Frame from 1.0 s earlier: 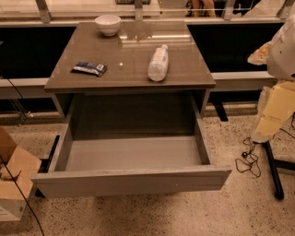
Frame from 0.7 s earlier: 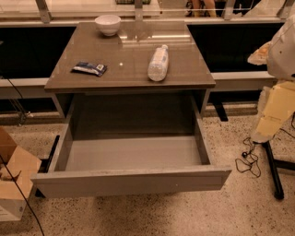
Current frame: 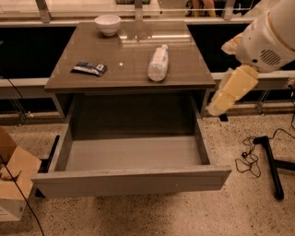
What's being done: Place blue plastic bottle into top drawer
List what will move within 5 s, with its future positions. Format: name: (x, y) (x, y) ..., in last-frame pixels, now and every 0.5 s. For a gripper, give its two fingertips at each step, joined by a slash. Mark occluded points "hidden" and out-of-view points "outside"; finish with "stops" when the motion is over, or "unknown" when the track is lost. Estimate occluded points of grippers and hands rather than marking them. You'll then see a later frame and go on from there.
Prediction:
clear plastic bottle with blue label: (159, 64) (159, 64) (159, 64) (159, 64) (159, 64) (159, 64) (159, 64) (159, 63) (159, 61) (156, 58) (154, 56)
robot gripper: (212, 112)/(223, 48) (191, 97)/(205, 44) (181, 89)/(196, 42) (171, 93)/(190, 50) (163, 92)/(184, 54) (155, 89)/(176, 54) (147, 86)/(169, 55) (142, 80)/(164, 51) (139, 75)/(163, 47) (145, 71)/(162, 51) (150, 67)/(161, 53)

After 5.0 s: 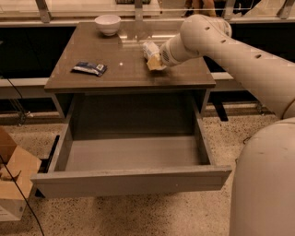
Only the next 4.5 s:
clear plastic bottle with blue label: (154, 56) (153, 47) (147, 47) (144, 71) (147, 103) (148, 120) (149, 137) (148, 138) (147, 139) (142, 150)
robot gripper: (150, 67)/(161, 53) (152, 61)/(162, 46) (151, 63)/(161, 46) (155, 87)/(164, 64) (162, 119)/(168, 94) (161, 136)/(167, 112) (159, 152)/(166, 131) (156, 151)/(163, 132) (153, 151)/(160, 134) (149, 164)/(158, 146)

